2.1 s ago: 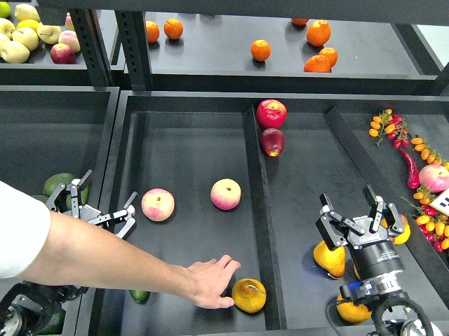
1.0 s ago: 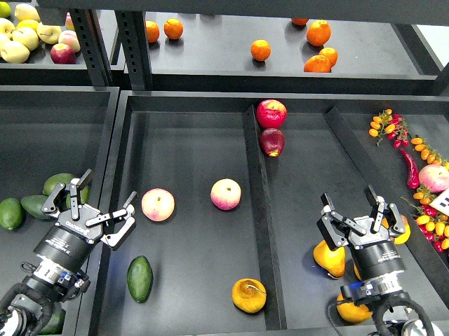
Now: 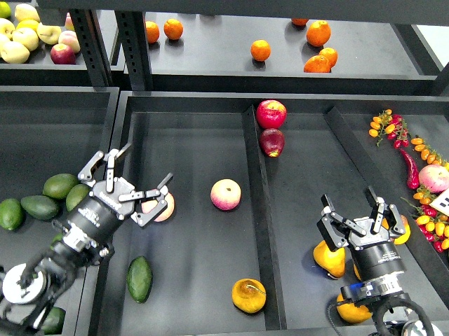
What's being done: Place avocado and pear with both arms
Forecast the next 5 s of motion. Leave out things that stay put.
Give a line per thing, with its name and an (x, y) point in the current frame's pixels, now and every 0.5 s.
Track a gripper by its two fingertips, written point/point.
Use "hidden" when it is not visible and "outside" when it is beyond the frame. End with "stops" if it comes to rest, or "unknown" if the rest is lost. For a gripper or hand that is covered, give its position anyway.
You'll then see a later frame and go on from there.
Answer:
robot's left gripper: (151, 145)/(183, 179) (173, 143)/(178, 188) (176, 182)/(158, 219) (154, 227)/(122, 250) (136, 254)/(99, 268) (131, 256)/(93, 266) (151, 255)/(113, 261) (154, 261)/(116, 266) (157, 272)/(120, 275) (156, 280)/(118, 283) (153, 279)/(117, 282)
robot's right gripper: (365, 193)/(327, 198) (365, 193)/(327, 198) (363, 195)/(326, 199) (362, 195)/(325, 200) (355, 182)/(318, 187) (355, 157)/(318, 163) (360, 143)/(322, 148) stops

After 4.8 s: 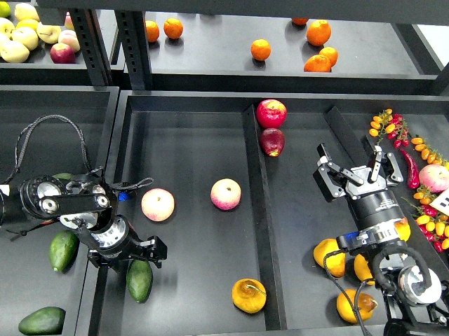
green avocado: (140, 279) (142, 279) (145, 277) (148, 270) (122, 254) (76, 232) (30, 210) (19, 244) (17, 272) (22, 286) (26, 290)
robot's left gripper: (152, 278)/(115, 280) (151, 286)/(117, 289) (148, 293)/(130, 295) (148, 286)/(137, 288) (148, 257)/(138, 259) (111, 220)/(100, 223) (39, 216)/(27, 222) (24, 249)/(10, 256) (21, 285)/(7, 294) (30, 298)/(8, 311) (41, 282)/(2, 307)
robot's right gripper: (363, 143)/(324, 149) (364, 144)/(325, 149) (364, 143)/(325, 149) (364, 143)/(326, 149) (363, 143)/(324, 149) (350, 140)/(312, 147) (346, 123)/(308, 131) (336, 101)/(298, 110) (335, 104)/(297, 113) (333, 108)/(296, 117) (333, 112)/(296, 121)

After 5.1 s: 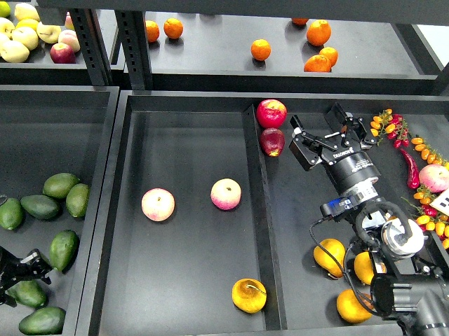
robot's left gripper: (44, 276)/(5, 301) (59, 207)/(28, 235) (82, 125)/(78, 165) (92, 104)/(110, 144) (108, 130)/(139, 159) (89, 145)/(126, 167) (97, 153)/(134, 172) (95, 155)/(132, 174) (95, 154)/(133, 174) (96, 156)/(134, 176) (95, 159)/(133, 179)
robot's right gripper: (332, 115)/(296, 124) (321, 136)/(286, 146) (316, 167)/(284, 183) (322, 191)/(295, 216) (305, 199)/(288, 234) (285, 218)/(279, 258) (277, 260)/(278, 302) (267, 261)/(267, 301) (255, 262)/(255, 302) (251, 272)/(251, 309) (249, 279)/(249, 301)

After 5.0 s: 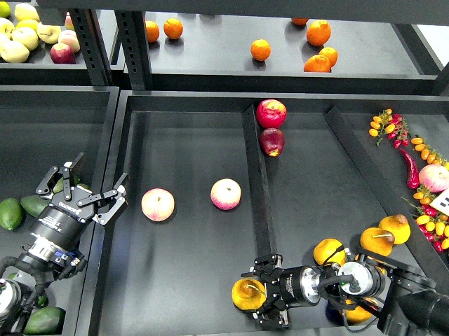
yellow pear: (249, 295) (248, 295) (248, 262) (259, 230) (287, 253) (311, 278) (312, 285) stops
robot's left gripper: (95, 159)/(133, 179) (94, 158)/(132, 178) (94, 158)/(132, 178) (94, 158)/(132, 178) (94, 159)/(132, 179) (94, 159)/(132, 180) (94, 164)/(132, 184) (98, 166)/(135, 187) (100, 167)/(136, 188) (99, 170)/(136, 191) (100, 177)/(137, 198)
robot's right gripper: (250, 278)/(250, 302) (249, 281)/(249, 294) (246, 267)/(245, 278) (259, 218)/(256, 229) (316, 221)/(312, 231) (311, 269)/(308, 280) (317, 269)/(311, 292) (326, 237)/(312, 271) (336, 166)/(311, 194) (335, 115)/(301, 129) (329, 111)/(294, 122)

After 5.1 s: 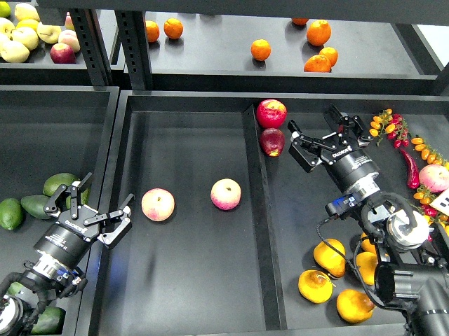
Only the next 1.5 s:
robot's left gripper: (103, 179)/(139, 200) (109, 190)/(144, 211) (111, 203)/(145, 223) (116, 128)/(154, 154)
robot's right gripper: (328, 116)/(293, 128) (304, 168)/(272, 184) (320, 172)/(284, 184) (325, 148)/(286, 159)

